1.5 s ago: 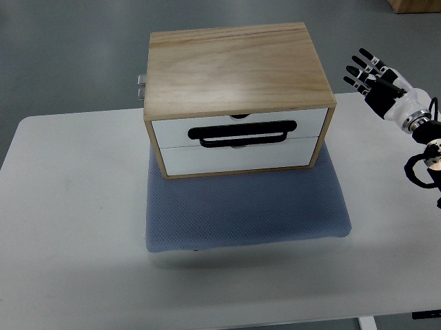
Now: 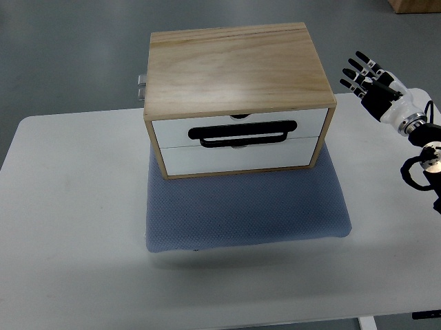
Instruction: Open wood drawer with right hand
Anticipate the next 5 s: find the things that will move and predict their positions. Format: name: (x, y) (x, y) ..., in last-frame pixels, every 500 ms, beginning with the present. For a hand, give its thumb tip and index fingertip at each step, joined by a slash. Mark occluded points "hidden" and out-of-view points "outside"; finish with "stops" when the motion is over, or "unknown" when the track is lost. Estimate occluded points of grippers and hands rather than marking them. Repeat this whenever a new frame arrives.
black and white five-fingered robot hand: (344, 71)/(357, 53) (351, 62)/(364, 43) (359, 53)/(372, 33) (359, 44)/(370, 23) (333, 35)/(329, 13) (306, 27)/(289, 3) (276, 92)/(228, 33) (274, 134)/(223, 87) (265, 157)/(215, 115) (273, 170)/(227, 133) (266, 166)/(224, 128)

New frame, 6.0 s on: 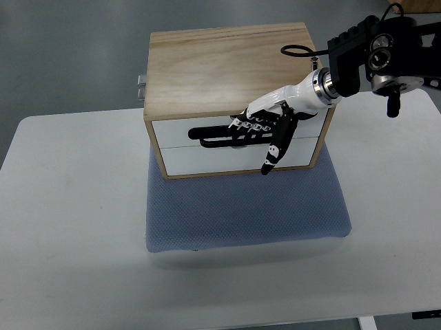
white-fronted wooden drawer with black handle: (240, 129) (241, 134) (242, 138) (243, 140) (244, 144) (244, 145) (244, 148) stops
black and white five-fingered robot hand: (263, 173)/(227, 132) (271, 181)/(229, 144) (276, 187)/(230, 153) (279, 194)/(231, 159) (285, 202)/(234, 166) (289, 205)/(237, 168) (290, 211)/(236, 174) (299, 217)/(244, 180) (294, 191)/(235, 150) outside outside

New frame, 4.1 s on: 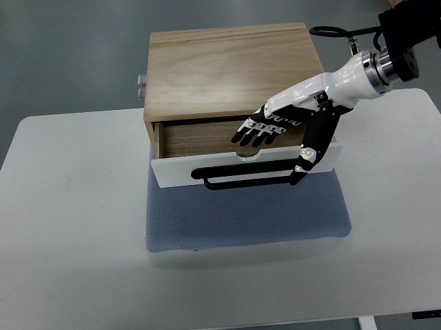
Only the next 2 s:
black and white five-fingered robot hand: (292, 184)/(232, 142) outside outside outside (351, 23)/(378, 8)

